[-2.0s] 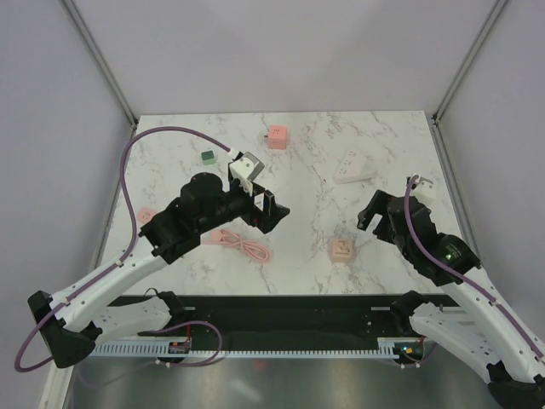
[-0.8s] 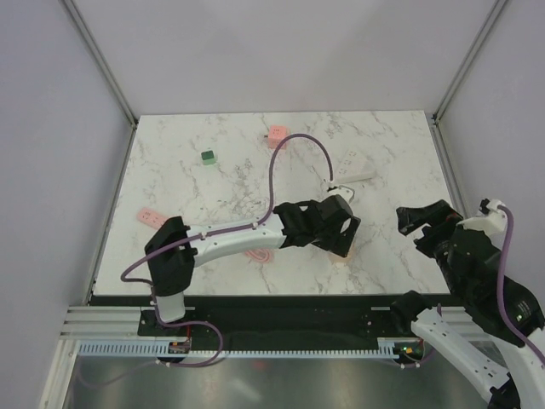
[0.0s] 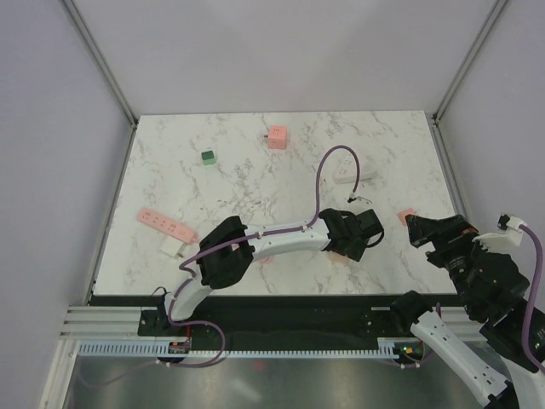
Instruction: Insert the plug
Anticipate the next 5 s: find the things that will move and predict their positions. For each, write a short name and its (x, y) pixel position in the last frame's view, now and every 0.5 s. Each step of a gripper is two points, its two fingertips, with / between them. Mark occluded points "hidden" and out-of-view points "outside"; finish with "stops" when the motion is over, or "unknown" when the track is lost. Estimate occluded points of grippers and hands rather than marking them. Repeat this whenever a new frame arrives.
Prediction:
peach cube plug adapter: (342, 250) (339, 251) (320, 219) (320, 223) (324, 225) (332, 228) (338, 227) (345, 225) (366, 211) hidden (371, 140)
robot's left gripper: (327, 241)/(352, 252) (329, 244)/(347, 251) (308, 211)/(318, 214) (315, 217)/(315, 223) (320, 219)/(320, 223) (329, 223)/(328, 226) (329, 223)/(329, 226) (318, 201)/(327, 204) (316, 144)/(325, 142) (322, 165)/(326, 164) (331, 170)/(333, 170)
robot's right gripper: (408, 214)/(429, 229) (389, 218)/(411, 229) (349, 224)/(364, 223) (332, 228)/(337, 223) (336, 231)/(336, 221) (333, 228)/(334, 220) (330, 227)/(331, 221) (339, 226)/(345, 224) (360, 212)/(374, 215) (364, 150)/(383, 158) (367, 134)/(382, 140)

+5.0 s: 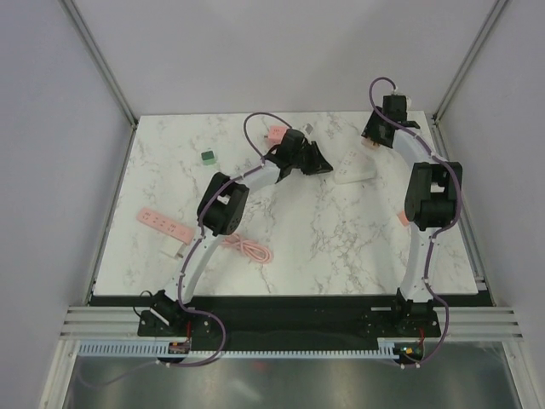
peach cube plug adapter: (371, 140) (363, 152) (371, 149) (361, 146) (352, 161) (337, 170) (336, 174) (338, 172) stops
white triangular power strip: (353, 169) (355, 174) (353, 184) (352, 190) stops
robot's left gripper: (331, 171)/(333, 170) (340, 196)/(341, 195) (331, 215)/(333, 215) (285, 173)/(312, 176) (243, 182)/(273, 189) stops
robot's right gripper: (367, 134)/(382, 140) (355, 149)/(370, 154) (353, 162)/(369, 166) (357, 138)/(374, 148) (352, 155)/(361, 171) (333, 166)/(341, 180) (334, 166)/(342, 181) (337, 165)/(344, 180) stops

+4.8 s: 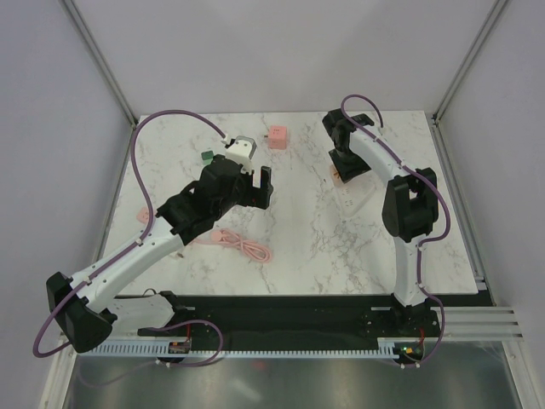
robot's right gripper: (340, 166)/(347, 181) (341, 167)/(349, 182) (341, 167)/(348, 182) (341, 169)/(348, 184) (340, 170)/(348, 185) (341, 171)/(348, 185) (342, 172)/(350, 187) (343, 173)/(351, 187) (343, 171)/(354, 185) (340, 163)/(356, 181) (348, 167)/(348, 167)

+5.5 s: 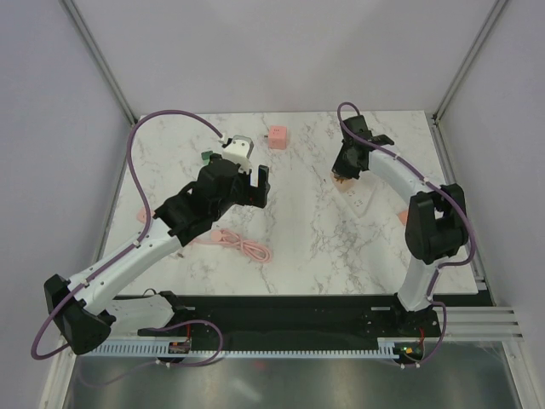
pink power strip with cord: (167, 225) (167, 225) (167, 225) (167, 225) (167, 225) (167, 225) (167, 225) (167, 224) (179, 221) (210, 216) (218, 215)
robot's left gripper: (238, 177)/(269, 185) (238, 178)/(269, 186) (240, 179)/(271, 188) (232, 185)/(262, 184) (182, 214)/(202, 192) (187, 241)/(203, 220) (188, 245)/(202, 224) (186, 245)/(200, 225) (187, 241)/(193, 231) (217, 234)/(228, 226) (224, 241)/(249, 230)
robot's right gripper: (338, 176)/(338, 176) (340, 169)/(340, 169) (345, 173)/(345, 173) (340, 165)/(350, 168) (329, 187)/(352, 193) (328, 190)/(351, 195) (328, 191)/(350, 196) stops

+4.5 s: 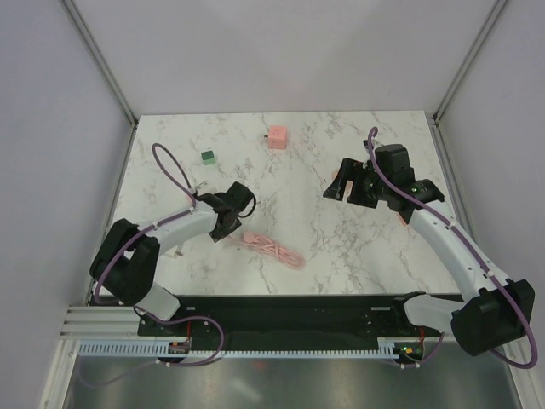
pink power strip with cord: (210, 216) (218, 215) (226, 215) stops
white cube plug adapter: (169, 247) (169, 247) (169, 247) (169, 247) (180, 236) (229, 223) (264, 231) (274, 237) (279, 228) (288, 180) (310, 162)
robot's left gripper: (217, 234)/(228, 226) (224, 241)/(249, 230) (162, 233)/(176, 207) (162, 262)/(174, 237) (172, 247)/(180, 234) (223, 209)/(238, 209) (265, 233)/(278, 244) (270, 232)/(283, 244) (261, 219)/(285, 237) (245, 214)/(272, 223) (207, 225)/(231, 215)
robot's right gripper: (325, 193)/(347, 199) (326, 193)/(348, 199) (327, 195)/(348, 200) (327, 196)/(348, 201) (326, 198)/(347, 202) (303, 167)/(318, 169) (280, 207)/(290, 206) (276, 237)/(283, 236) (273, 234)/(278, 233) (290, 184)/(297, 185) (310, 164)/(319, 164)

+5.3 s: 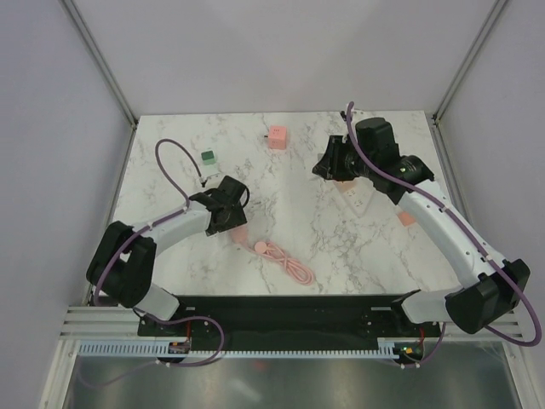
pink power strip with cord: (227, 215) (229, 216) (268, 232) stops
white cube plug adapter: (323, 165) hidden hidden hidden hidden hidden hidden hidden hidden hidden (282, 207)
robot's left gripper: (217, 229)/(239, 222) (230, 229)/(242, 227) (261, 244)/(273, 250) (260, 235)/(279, 244) (225, 215)/(245, 210) (218, 224)/(237, 213) stops
robot's right gripper: (316, 169)/(325, 169) (316, 171)/(325, 171) (324, 170)/(333, 167) (303, 190)/(310, 184) (293, 205)/(297, 198) (287, 214)/(290, 206) (287, 214)/(290, 206) (285, 210)/(288, 201) (286, 209)/(288, 201) stops

